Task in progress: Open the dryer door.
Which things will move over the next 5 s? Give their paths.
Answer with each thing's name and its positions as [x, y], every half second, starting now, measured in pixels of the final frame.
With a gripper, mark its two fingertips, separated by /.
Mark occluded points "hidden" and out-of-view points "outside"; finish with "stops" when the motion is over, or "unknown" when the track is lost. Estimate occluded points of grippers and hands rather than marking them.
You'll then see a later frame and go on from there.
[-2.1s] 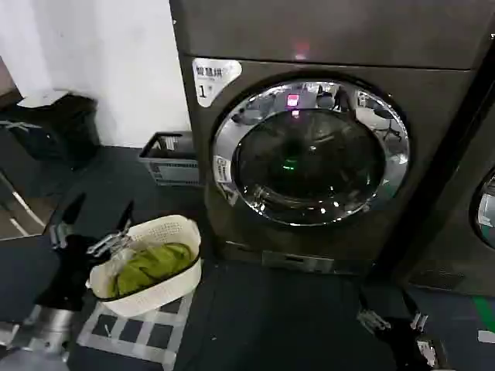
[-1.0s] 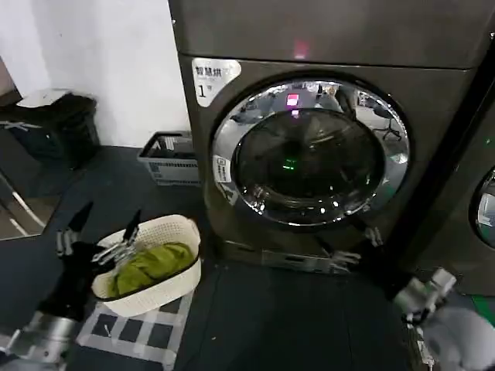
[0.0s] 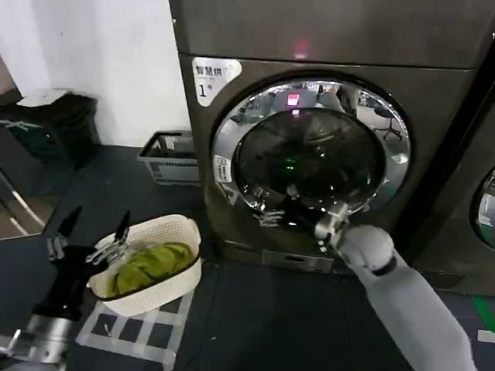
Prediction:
round chrome-rimmed glass dryer door: [311, 153] [311, 153] [311, 153] [311, 154] [310, 157] [309, 166] [311, 178] [316, 191] [321, 201] [325, 209] [331, 216]
left gripper: [81, 206]/[129, 210] [90, 206]/[138, 212] [94, 206]/[142, 214] [96, 205]/[144, 214] [109, 207]/[154, 218] [114, 204]/[155, 216] [127, 194]/[163, 207] [150, 180]/[181, 195] [186, 178]/[210, 198] [229, 186]/[247, 212] [264, 197]/[278, 228]
right gripper: [241, 210]/[271, 182] [227, 202]/[255, 172] [216, 198]/[244, 168] [207, 196]/[236, 167] [206, 207]/[232, 174] [213, 237]/[232, 196] [229, 271]/[239, 222] [247, 300]/[248, 245] [270, 317]/[268, 260] [301, 320]/[303, 265] [355, 295]/[374, 250]

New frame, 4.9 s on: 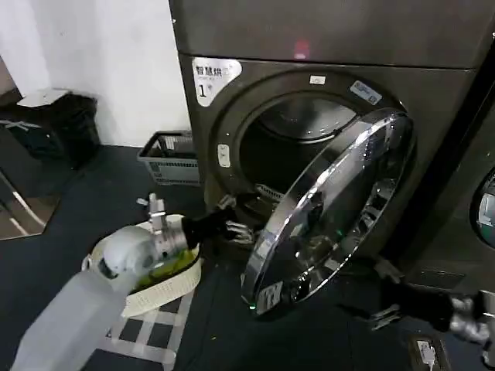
round chrome-rimmed glass dryer door: [328, 213] [346, 229] [384, 248] [432, 256] [469, 245] [481, 232] [484, 220] stops
left gripper: [259, 195]/[272, 223] [285, 208]/[299, 248] [325, 227]/[343, 264] [368, 235]/[391, 277] [423, 237]/[452, 280] [436, 231]/[468, 273] [418, 220]/[444, 258] [431, 215]/[460, 254] [443, 211]/[476, 250] [421, 208]/[449, 247] [375, 207]/[394, 246]
right gripper: [337, 306]/[353, 257] [426, 252]/[456, 221] outside outside outside outside outside outside outside outside outside

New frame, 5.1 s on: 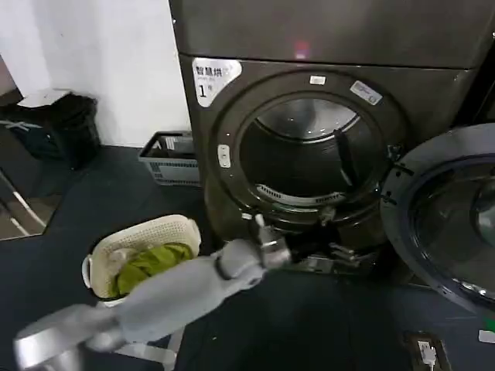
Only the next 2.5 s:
left gripper: [366, 206]/[383, 246] [299, 222]/[309, 263] [231, 238]/[234, 281] [193, 239]/[196, 279] [155, 241]/[159, 278] [118, 242]/[121, 277]

